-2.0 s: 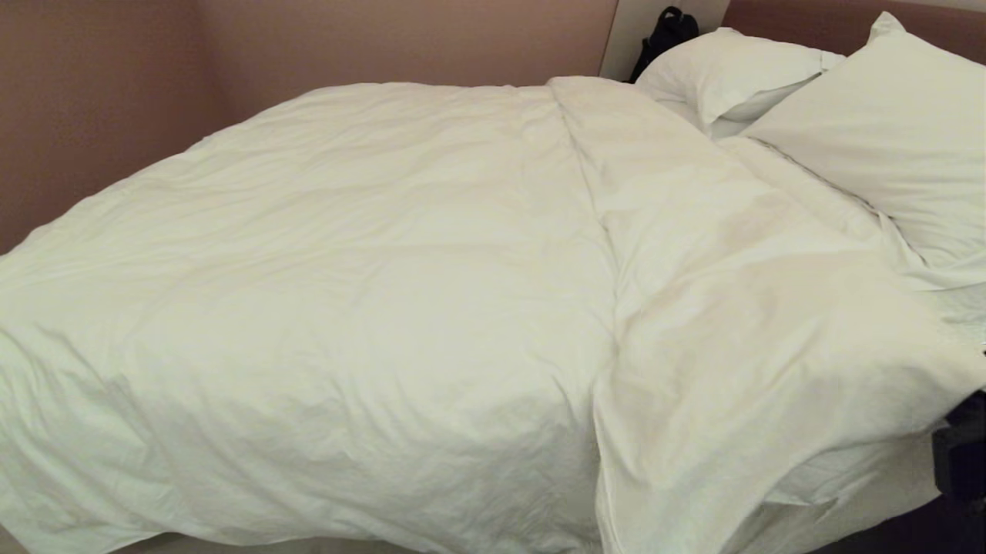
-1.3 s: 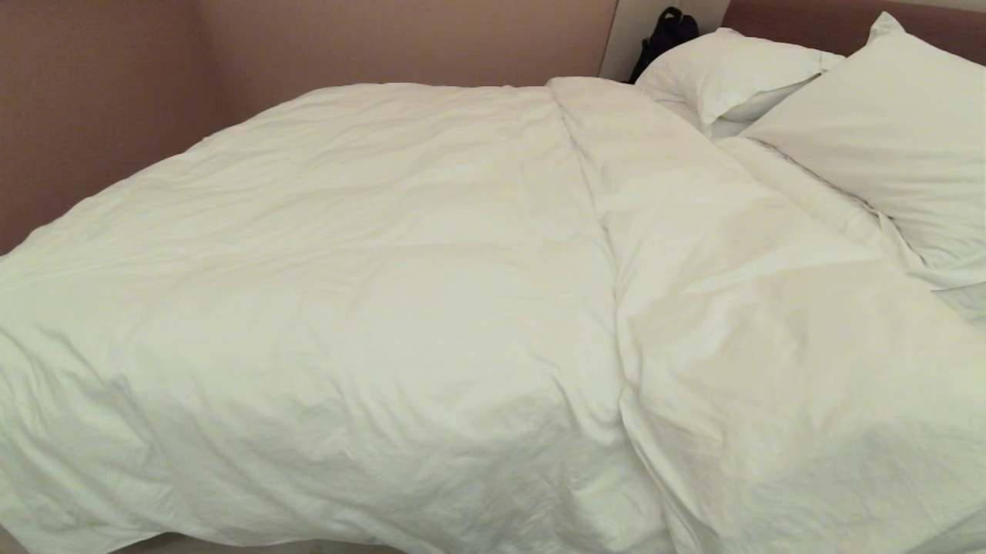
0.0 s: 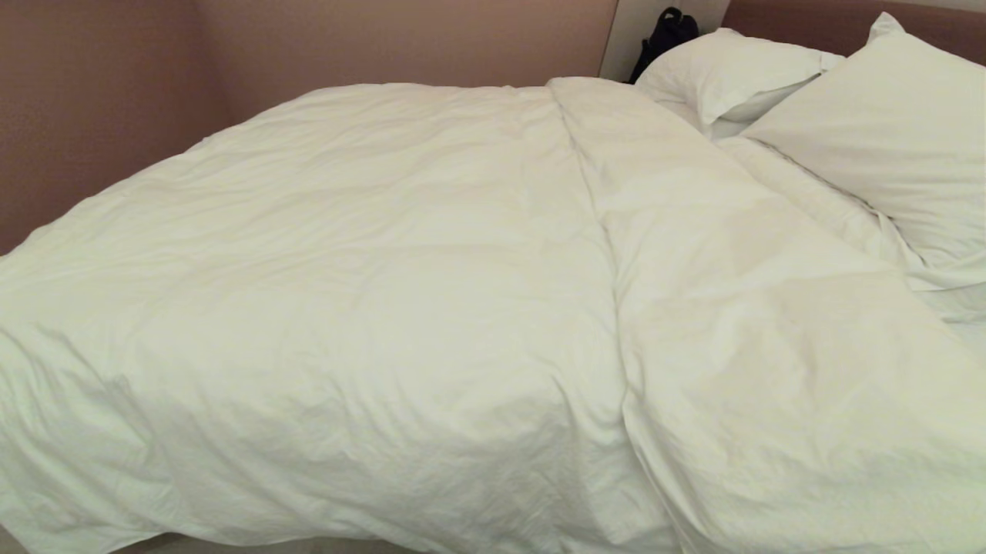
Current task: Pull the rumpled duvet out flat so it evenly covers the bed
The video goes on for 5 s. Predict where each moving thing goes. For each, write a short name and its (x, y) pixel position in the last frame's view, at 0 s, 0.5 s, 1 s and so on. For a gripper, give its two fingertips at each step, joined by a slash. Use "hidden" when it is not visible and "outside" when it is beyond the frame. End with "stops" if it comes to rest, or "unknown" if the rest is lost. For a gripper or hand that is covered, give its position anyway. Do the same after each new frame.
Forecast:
robot's right gripper: outside outside outside outside outside outside outside outside outside outside (976, 359)/outside

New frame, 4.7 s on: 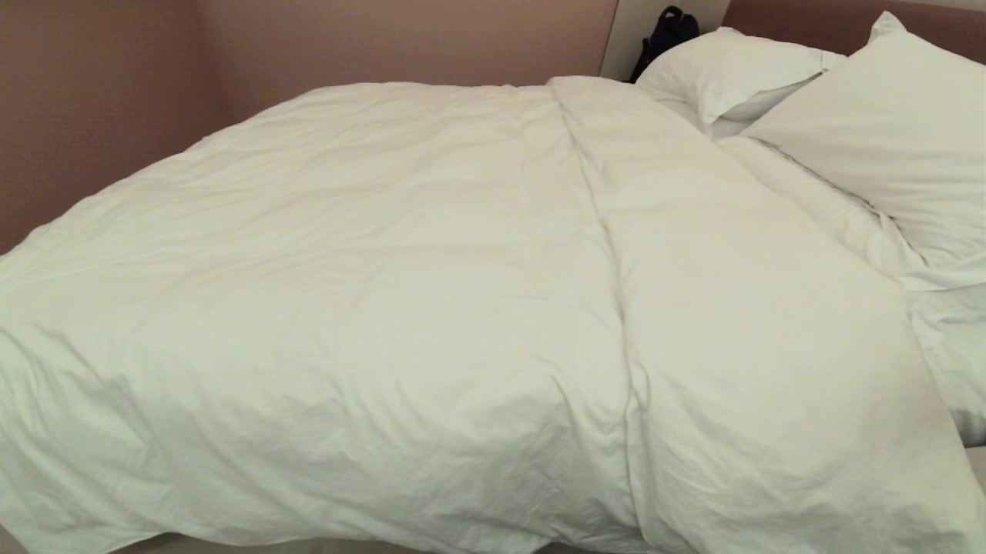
robot's right gripper: outside (966, 364)/outside (939, 384)/outside (908, 398)/(958, 393) (881, 416)/(927, 412) (877, 418)/(911, 415) (892, 419)/(892, 419) (904, 432)/(905, 432) (946, 428)/(946, 428) (973, 420)/(973, 420) (981, 434)/(981, 434)

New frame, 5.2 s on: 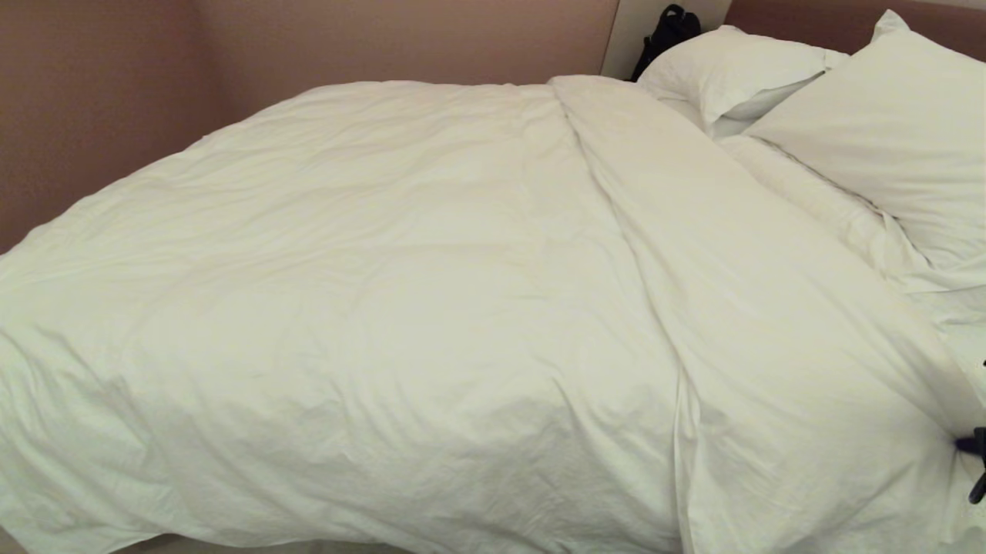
robot's right gripper: (977, 440)/(977, 440) (975, 438)/(975, 438) (951, 449)/outside (969, 428)/outside outside (950, 429)/(950, 429) (872, 441)/(873, 441) (866, 438)/(867, 438) (916, 440)/(916, 440) (930, 459)/(930, 459) (926, 485)/(927, 485)

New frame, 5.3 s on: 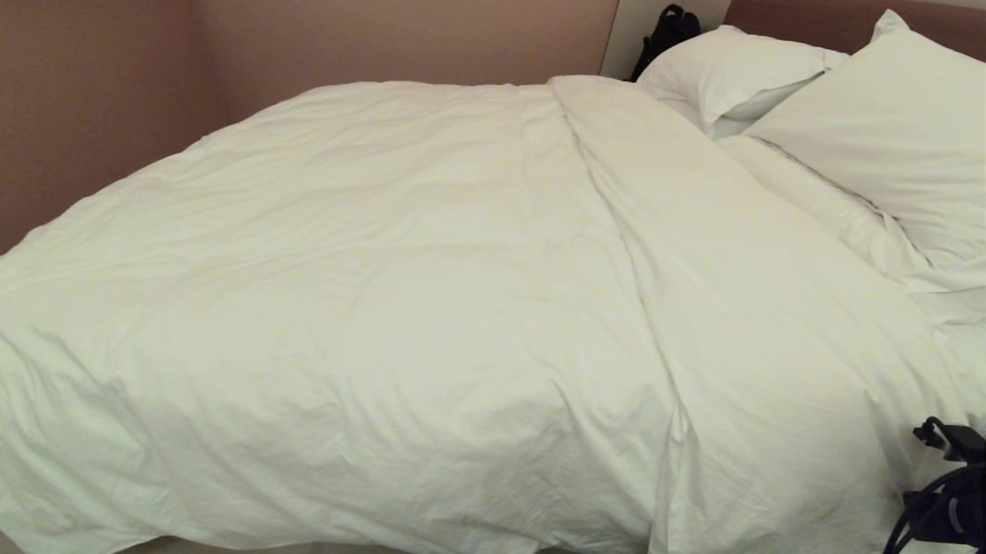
robot's right gripper: (915, 507)/(915, 507) (911, 510)/(911, 510) (918, 525)/(919, 525) (927, 535)/(927, 535) (950, 496)/(951, 496) (948, 505)/(949, 505) (928, 522)/(928, 522) (934, 524)/(934, 524) (950, 530)/(951, 530) (908, 481)/(908, 481) (817, 423)/(818, 423)

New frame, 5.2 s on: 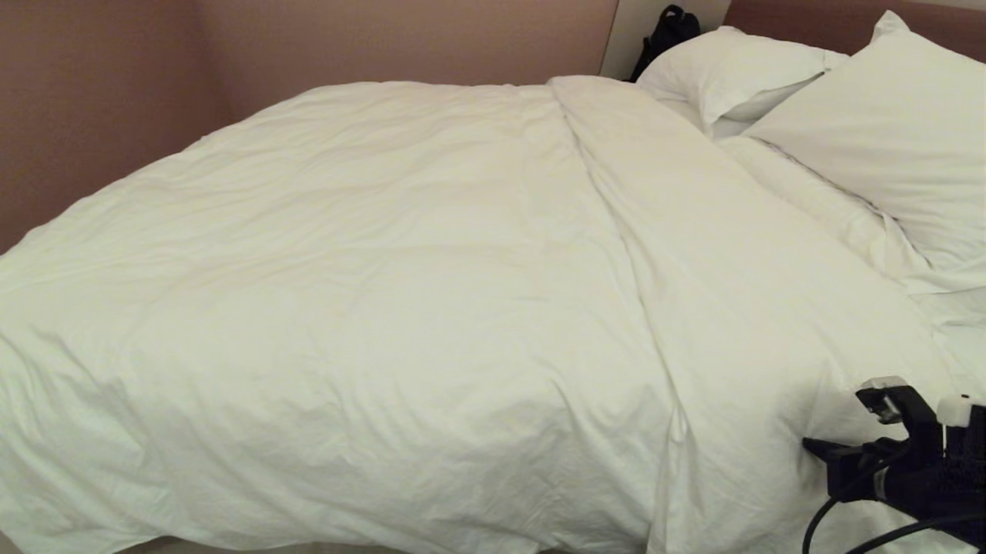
robot's right gripper: (805, 434)/(806, 434) (793, 502)/(793, 502) (801, 485)/(801, 485) (847, 458)/(847, 458) (890, 494)/(891, 494) (901, 513)/(902, 513) (913, 532)/(913, 532) (917, 548)/(917, 548) outside outside outside

